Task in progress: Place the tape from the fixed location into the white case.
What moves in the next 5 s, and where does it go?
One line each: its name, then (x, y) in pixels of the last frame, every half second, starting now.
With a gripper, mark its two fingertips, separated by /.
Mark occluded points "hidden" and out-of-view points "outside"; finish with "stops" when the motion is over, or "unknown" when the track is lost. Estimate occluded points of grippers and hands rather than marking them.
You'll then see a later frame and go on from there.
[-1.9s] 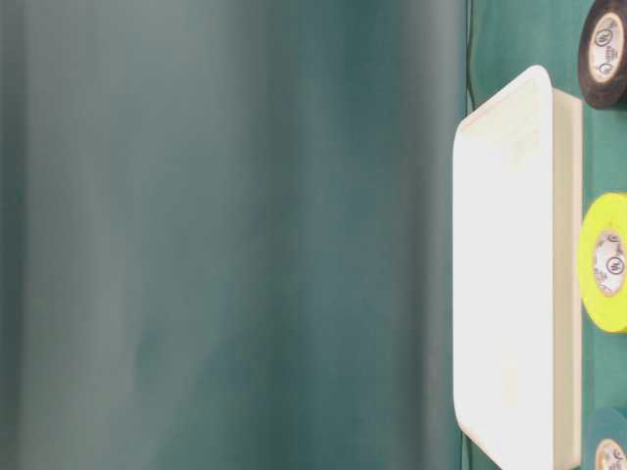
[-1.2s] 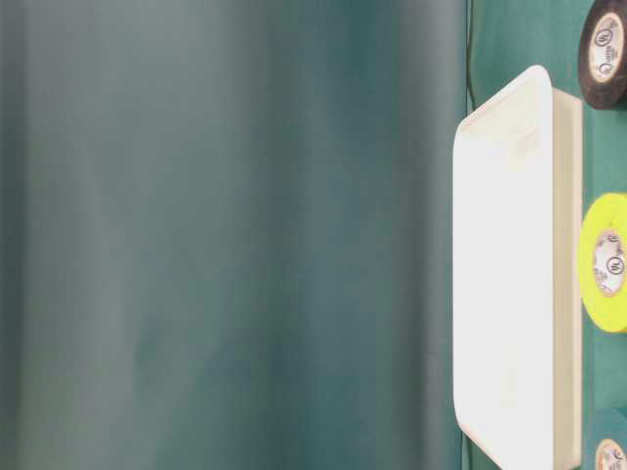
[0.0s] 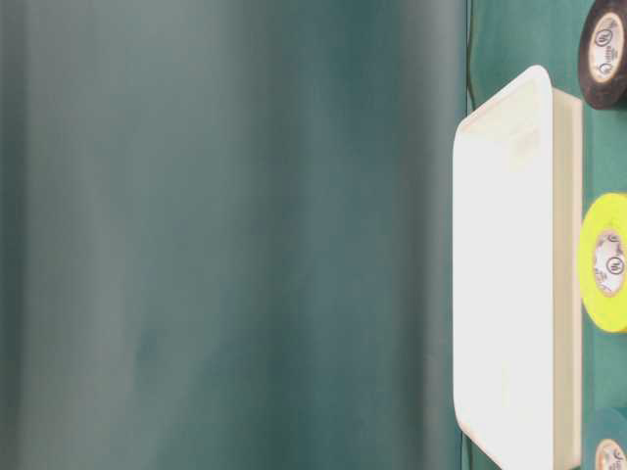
robot's left gripper: outside outside (133, 465)/outside (142, 317)/(103, 330) (122, 230)/(78, 219) (149, 232)/(110, 222) (190, 235)/(159, 225) (238, 258)/(221, 255) (240, 261)/(224, 261) (238, 257)/(215, 247) (254, 285)/(209, 233)

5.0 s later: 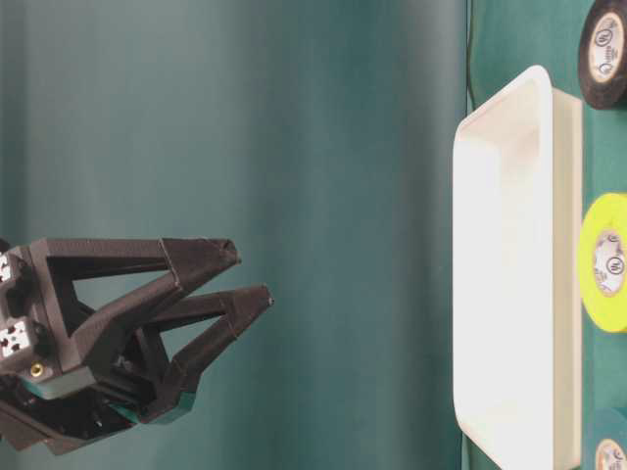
yellow tape roll: (615, 262) (615, 262) (615, 262) (615, 262) (615, 262) (615, 262) (615, 262) (615, 264) (613, 272) (614, 278) (592, 282)
robot's left gripper: (254, 285)/(208, 232) (265, 267)/(221, 211) (330, 262)/(306, 202) (449, 268)/(457, 207) (517, 256)/(540, 192) (576, 255)/(611, 183) (625, 256)/outside outside outside outside (608, 249)/(619, 229)

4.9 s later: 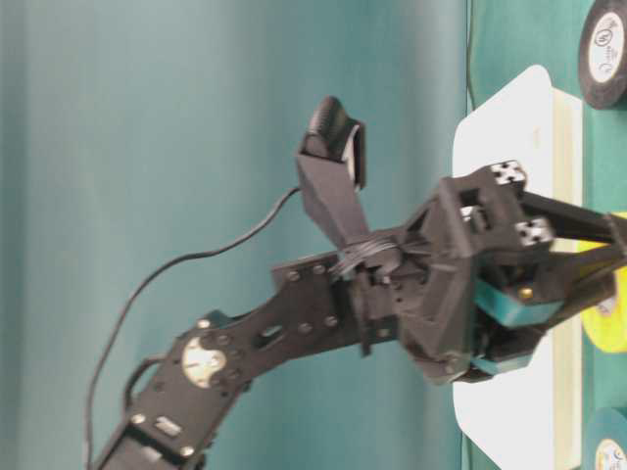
yellow tape roll: (614, 282) (516, 281) (417, 280) (350, 281) (338, 283) (339, 284) (334, 290) (325, 302) (322, 307) (334, 307) (382, 307)
robot's left gripper: outside (511, 251)/(516, 233) (394, 255)/(393, 238) (331, 253)/(326, 237) (333, 254)/(329, 238) (332, 254)/(327, 239) (329, 261)/(325, 247) (318, 281)/(316, 267) (315, 283)/(313, 269) (316, 281)/(314, 268) (394, 287)/(395, 273)

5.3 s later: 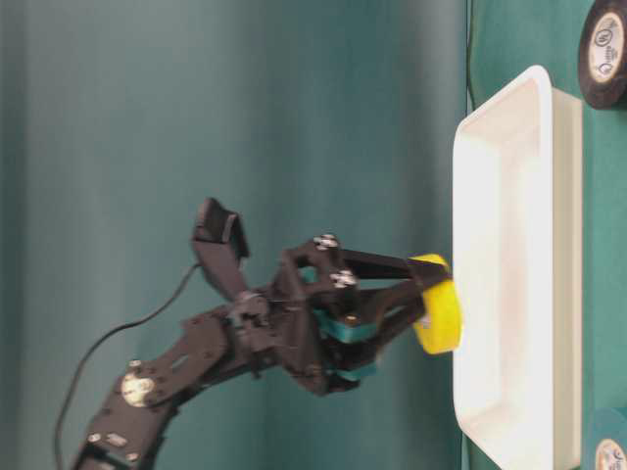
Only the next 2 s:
yellow tape roll: (435, 305) (497, 305) (520, 307) (529, 307) (529, 307)
robot's left gripper: (433, 282)/(435, 268) (498, 285)/(503, 272) (506, 290)/(514, 270) (500, 304)/(521, 255) (435, 301)/(447, 251)

